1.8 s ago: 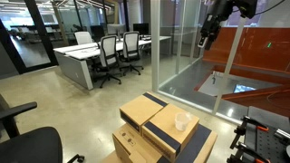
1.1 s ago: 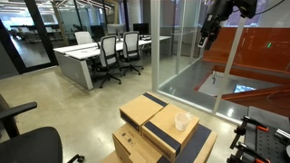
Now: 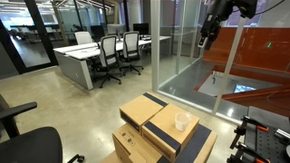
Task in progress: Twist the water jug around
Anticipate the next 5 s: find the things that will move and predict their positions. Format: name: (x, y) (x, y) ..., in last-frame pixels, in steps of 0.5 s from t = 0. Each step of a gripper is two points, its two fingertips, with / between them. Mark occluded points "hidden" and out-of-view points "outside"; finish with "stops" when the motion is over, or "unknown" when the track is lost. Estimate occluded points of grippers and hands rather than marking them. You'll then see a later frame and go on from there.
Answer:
gripper: (206, 50)/(200, 48) (206, 50)/(200, 48) (207, 50)/(200, 48) (210, 54)/(202, 53) (212, 56)/(205, 57) (206, 57)/(201, 61) (203, 64)/(198, 68) (204, 68)/(199, 72) (204, 72)/(199, 77) (206, 73)/(201, 79) (208, 74)/(203, 80)

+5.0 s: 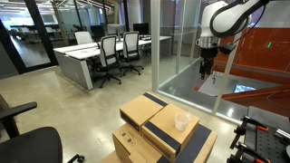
gripper: (208, 74)/(203, 80) (211, 76)/(206, 82) (209, 75)/(204, 81) (209, 75)/(204, 81) (208, 74)/(203, 79) (208, 75)/(203, 80) (205, 78)/(201, 84) (203, 84)/(198, 91) (205, 88)/(200, 95) (202, 90)/(198, 98) (202, 96)/(198, 104)

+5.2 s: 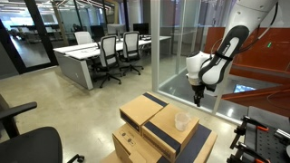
gripper: (202, 97)/(199, 106) (199, 98)/(196, 106) (197, 98)/(193, 107) (193, 97)/(189, 105) (192, 96)/(186, 103) (190, 100)/(183, 107) (191, 100)/(183, 107) (190, 102)/(185, 106) (189, 105)/(188, 106) (192, 107)/(191, 108) (193, 108)/(192, 109)

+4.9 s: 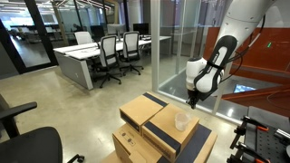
gripper: (194, 108)/(193, 109) (193, 108)/(192, 109) (193, 109)/(193, 109) (187, 108)/(186, 108) (187, 108)/(186, 108) (189, 109)/(188, 110) (192, 111)/(192, 112) (195, 111)/(194, 111) (197, 111)/(197, 111) (188, 109)/(188, 109) (191, 109)/(191, 109)

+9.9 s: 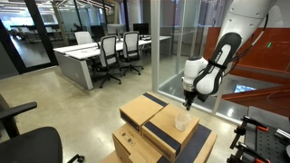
gripper: (188, 110)/(188, 110) (188, 110)/(188, 111) (188, 110)/(187, 111) (187, 111)/(187, 112) (188, 112)/(187, 113) (190, 114)/(189, 114) (190, 115)/(189, 115) (191, 116)/(190, 117) (191, 118)/(191, 118) stops

